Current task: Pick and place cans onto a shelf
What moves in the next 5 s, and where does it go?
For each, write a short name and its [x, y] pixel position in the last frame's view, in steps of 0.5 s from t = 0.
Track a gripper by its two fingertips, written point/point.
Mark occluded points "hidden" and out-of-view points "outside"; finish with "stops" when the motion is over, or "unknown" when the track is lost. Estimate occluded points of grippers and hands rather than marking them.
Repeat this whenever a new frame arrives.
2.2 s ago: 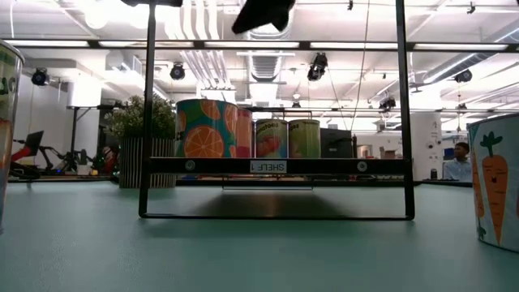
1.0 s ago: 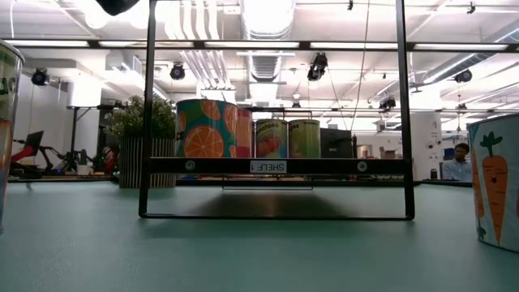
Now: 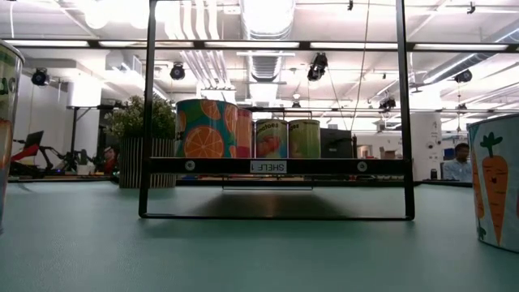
peaches can: [5, 136] [5, 136] [5, 136] [6, 136] [9, 137] [9, 137] [9, 137] [9, 137] [7, 136] [4, 95] [1, 53]

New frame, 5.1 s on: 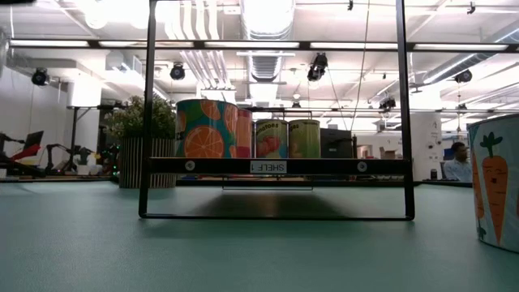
peaches can: [1, 45] hidden hidden hidden [253, 33] [279, 69] [293, 93] [294, 115] [296, 122] stops
robot's left gripper: outside outside outside outside [248, 19]/[252, 5] [278, 51]/[283, 45] [292, 66]/[299, 55] [289, 94]/[294, 89] [293, 92]/[299, 87] [291, 28]/[294, 23] outside

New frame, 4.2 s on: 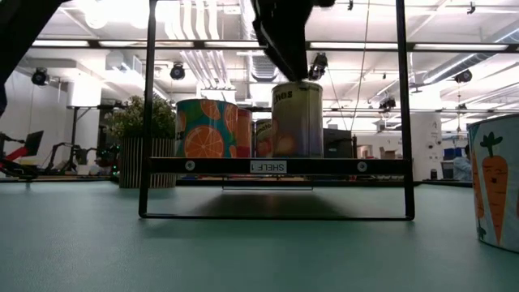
peaches can: [297, 123] [297, 123] [297, 123] [296, 123] [295, 123] [292, 127] [287, 133] [282, 135] [281, 135] [281, 135] [262, 135]
robot's left gripper: [297, 80]/[302, 73] outside outside outside outside stops
robot's right gripper: outside outside outside [311, 17]/[311, 17] [300, 90]/[300, 90] [293, 101]/[293, 101] [291, 113]/[291, 113] [280, 112]/[280, 112] [282, 93]/[282, 93] [317, 117]/[317, 117] [287, 116]/[287, 116]

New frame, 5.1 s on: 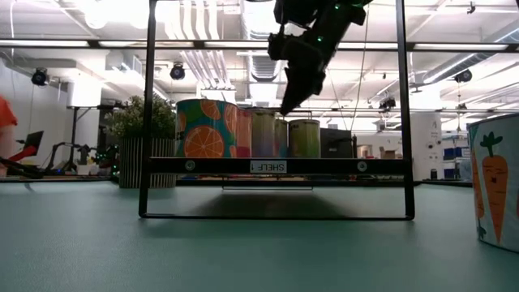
peaches can: [258, 135] [252, 136] [245, 136] [240, 136] stops
robot's right gripper: [284, 114]/[284, 114] [281, 124]/[281, 124] [267, 123]/[267, 123] [258, 120]/[258, 120] [261, 94]/[261, 94] [269, 24]/[269, 24] outside stops

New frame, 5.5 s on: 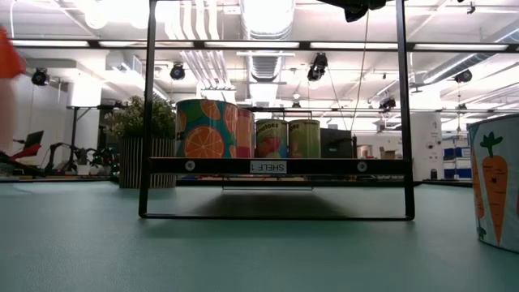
red and yellow pineapple can: hidden hidden hidden hidden hidden hidden hidden hidden hidden [185, 3] [252, 8]
robot's right gripper: outside outside outside outside outside outside outside outside [317, 0]/[317, 0] outside outside

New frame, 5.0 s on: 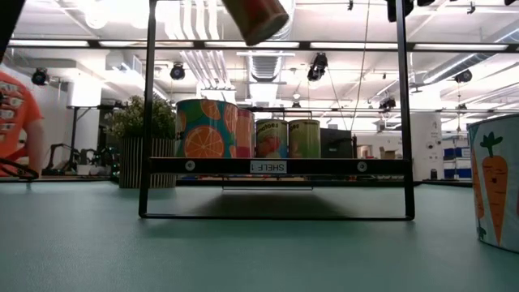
red and yellow pineapple can: [252, 8] [272, 45] [281, 97] [290, 109] [286, 110] [291, 111] [295, 123] stops
robot's left gripper: outside [253, 34]/[262, 13] [264, 78]/[273, 69] [273, 88]/[284, 79] [274, 88]/[287, 79] [284, 89]/[297, 81] [285, 102]/[298, 96] [286, 102]/[299, 97] [301, 66]/[307, 58] [291, 16]/[290, 10] outside
robot's right gripper: outside outside outside outside outside outside outside outside outside outside [332, 10]/[332, 10]

